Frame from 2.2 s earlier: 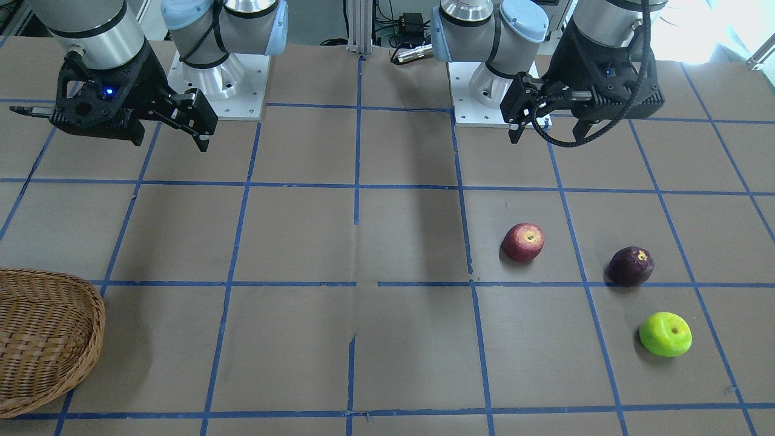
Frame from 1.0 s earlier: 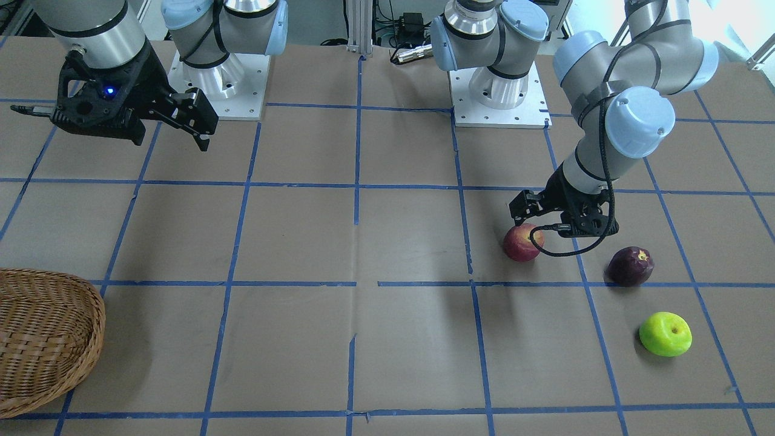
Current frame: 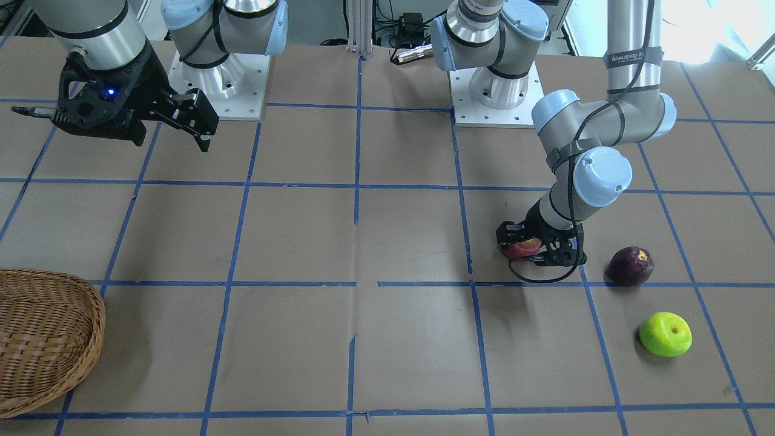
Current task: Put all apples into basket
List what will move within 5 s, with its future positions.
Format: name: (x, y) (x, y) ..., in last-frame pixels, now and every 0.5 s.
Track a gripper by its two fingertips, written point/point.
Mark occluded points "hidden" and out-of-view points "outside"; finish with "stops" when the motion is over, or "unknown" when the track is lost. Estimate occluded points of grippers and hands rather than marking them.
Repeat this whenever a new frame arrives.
red apple: (523, 242) (457, 259) (406, 269) (365, 275) (364, 275) (364, 275) (364, 275) (364, 275) (364, 276) (364, 278) (309, 278)
dark purple apple: (630, 265) (630, 265) (630, 265) (630, 265) (630, 265) (630, 265) (630, 265) (630, 265) (628, 265) (627, 264) (592, 267)
robot's left gripper: (535, 244)/(502, 245) (485, 252)/(455, 257) (399, 263)/(366, 269) (385, 267)/(345, 275) (429, 278)/(384, 287) (586, 252)/(537, 254) (684, 236)/(640, 236) (671, 253)/(632, 252) (652, 265)/(616, 263) (644, 264)/(613, 262) (626, 261)/(597, 257)
robot's right gripper: (205, 147)/(146, 142) (206, 148)/(146, 143) (206, 148)/(146, 143) (205, 149)/(145, 144) (210, 161)/(152, 154) (261, 205)/(206, 199) (341, 246)/(292, 240) (375, 264)/(330, 260) (384, 272)/(341, 269) (386, 281)/(346, 278) (378, 281)/(342, 279)

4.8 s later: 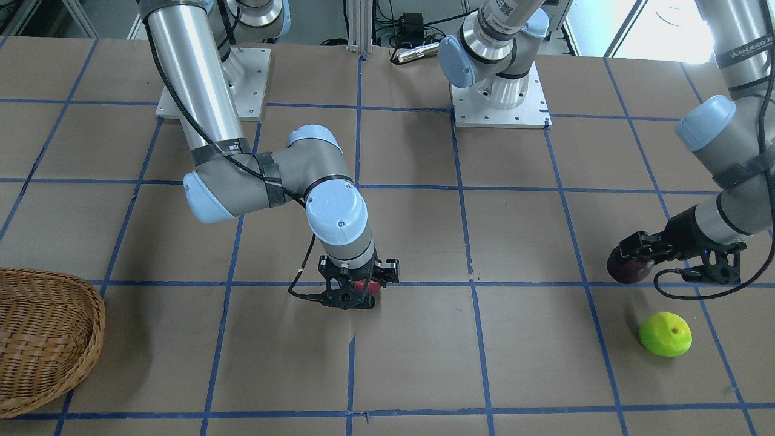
red apple: (364, 280) (225, 276) (86, 273) hidden hidden hidden hidden hidden hidden hidden hidden
dark purple apple: (628, 263) (537, 273) (446, 282) (393, 289) (373, 292) (360, 294) stops
green apple: (665, 334) (665, 334) (665, 334) (665, 334) (665, 334) (665, 334) (665, 334) (665, 334) (665, 334) (665, 334) (644, 330)
robot's left gripper: (644, 262)/(615, 259) (590, 262)/(560, 256) (469, 276)/(436, 275) (400, 280)/(367, 282) (380, 283)/(346, 284) (400, 286)/(353, 288) (527, 288)/(476, 284) (667, 298)/(618, 296) (699, 319)/(654, 316) (686, 326)/(644, 323) (679, 329)/(642, 325)
robot's right gripper: (383, 282)/(348, 280) (335, 282)/(295, 277) (136, 287)/(92, 281) outside outside outside outside (152, 293)/(94, 292) (304, 268)/(252, 261) (363, 272)/(317, 264) (379, 283)/(334, 275)

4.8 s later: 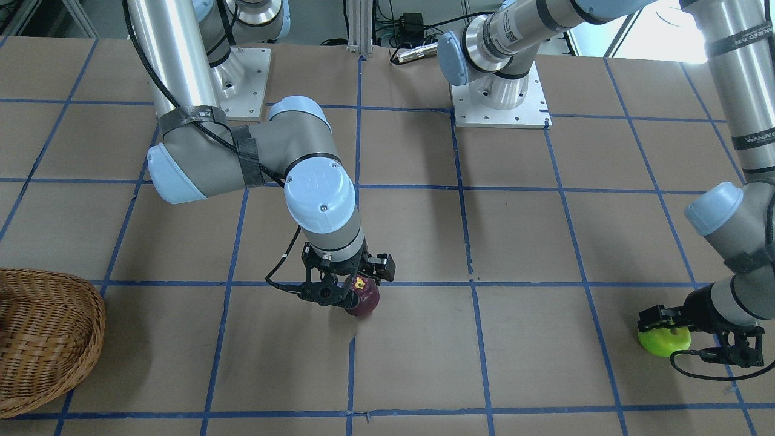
dark purple apple: (360, 294) (357, 296) (354, 298) (351, 300) (195, 302) (78, 305) (45, 311) (12, 318) (15, 324) stops
green apple: (665, 334) (613, 324) (561, 314) (509, 304) (428, 298) (371, 294) (364, 292) (357, 290) stops
robot's left gripper: (678, 329)/(640, 327) (664, 316)/(626, 311) (582, 295)/(548, 294) (522, 292)/(487, 296) (439, 291)/(403, 299) (376, 279)/(339, 284) (399, 282)/(354, 287) (502, 252)/(451, 254) (572, 196)/(516, 199) (584, 164)/(526, 166) (583, 162)/(524, 163)
robot's right gripper: (377, 278)/(331, 271) (381, 291)/(337, 284) (381, 298)/(339, 290) (371, 304)/(333, 297) (253, 310)/(211, 298) (67, 309)/(19, 303) (17, 320)/outside (26, 324)/outside (18, 318)/outside (75, 295)/(19, 286) (251, 283)/(199, 268)

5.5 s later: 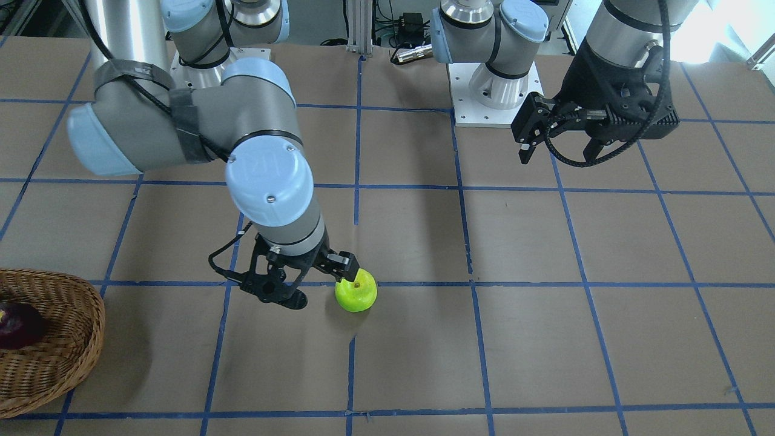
green apple: (356, 289) (356, 289) (356, 290) (356, 292) (345, 294) (277, 302) (209, 310) (137, 318) (67, 321) (46, 324) (49, 325)
robot's right gripper: (338, 274)/(290, 257) (381, 283)/(336, 269) (381, 290)/(338, 277) (380, 293)/(338, 280) (379, 294)/(337, 281) (374, 296)/(337, 285) (316, 313)/(275, 297) (167, 325)/(121, 309) (87, 325)/(38, 314) (67, 327)/(20, 319) (67, 329)/(20, 320)

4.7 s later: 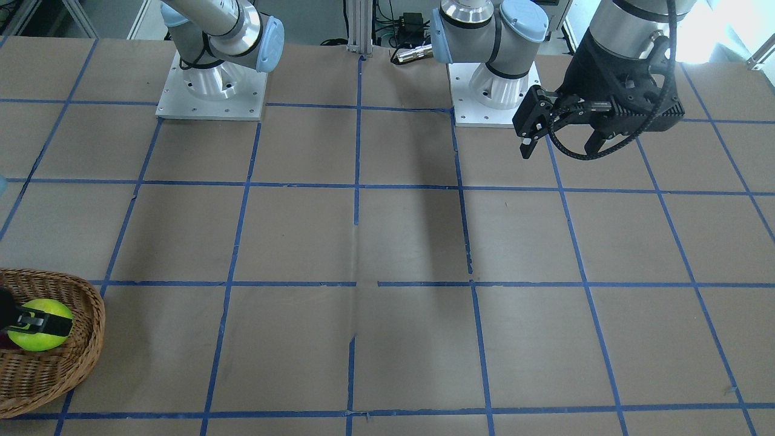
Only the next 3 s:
green apple: (39, 325) (53, 325) (63, 325) stops
robot's right gripper: (66, 329)/(20, 320) (63, 327)/(15, 318) (41, 290)/outside (101, 228)/(42, 213) (196, 164)/(134, 153) (211, 143)/(153, 134) (204, 136)/(146, 127)

